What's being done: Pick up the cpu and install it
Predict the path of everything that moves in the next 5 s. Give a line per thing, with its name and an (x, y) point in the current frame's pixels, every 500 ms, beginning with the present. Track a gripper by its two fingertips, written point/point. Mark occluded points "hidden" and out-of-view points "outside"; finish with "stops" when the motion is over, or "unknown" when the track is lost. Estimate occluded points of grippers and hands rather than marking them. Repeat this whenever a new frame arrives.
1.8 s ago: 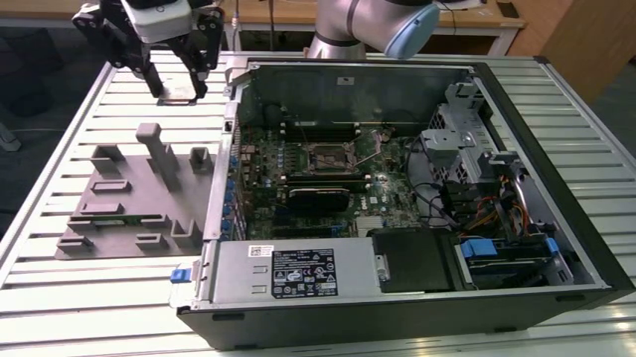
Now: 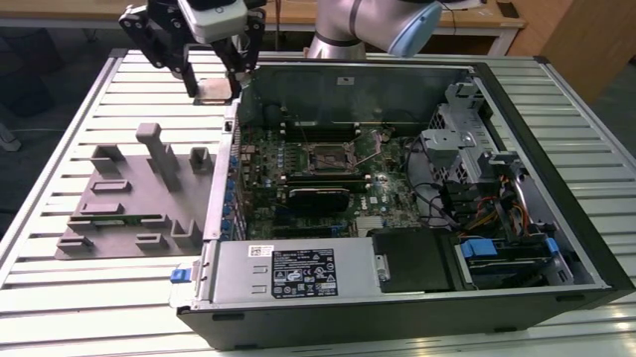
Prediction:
square silver CPU: (214, 91) (224, 91) (234, 91) (243, 91) (253, 91) (262, 92) (271, 93) (278, 95) (283, 99) (290, 103) (295, 108)
gripper: (236, 94)/(199, 93) (245, 94)/(208, 93) (254, 94)/(218, 93) (264, 94)/(228, 93) (274, 94)/(238, 93) (285, 94)/(249, 93) (292, 95)/(257, 94) (298, 98)/(262, 97) (303, 103)/(268, 102) (309, 107)/(275, 107) (314, 112)/(280, 111)

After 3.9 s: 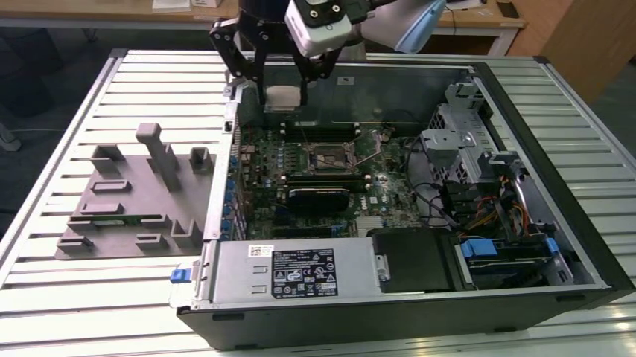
square silver CPU: (282, 98) (288, 103) (294, 107) (300, 111) (305, 116) (310, 120) (314, 125) (319, 129) (322, 132) (325, 135) (328, 138)
gripper: (302, 102)/(267, 101) (308, 106)/(273, 106) (313, 111)/(279, 110) (318, 115)/(285, 115) (323, 120)/(290, 119) (328, 124)/(296, 124) (332, 128)/(300, 128) (335, 132)/(304, 132) (338, 136)/(308, 135) (341, 138)/(311, 138) (343, 141)/(313, 141)

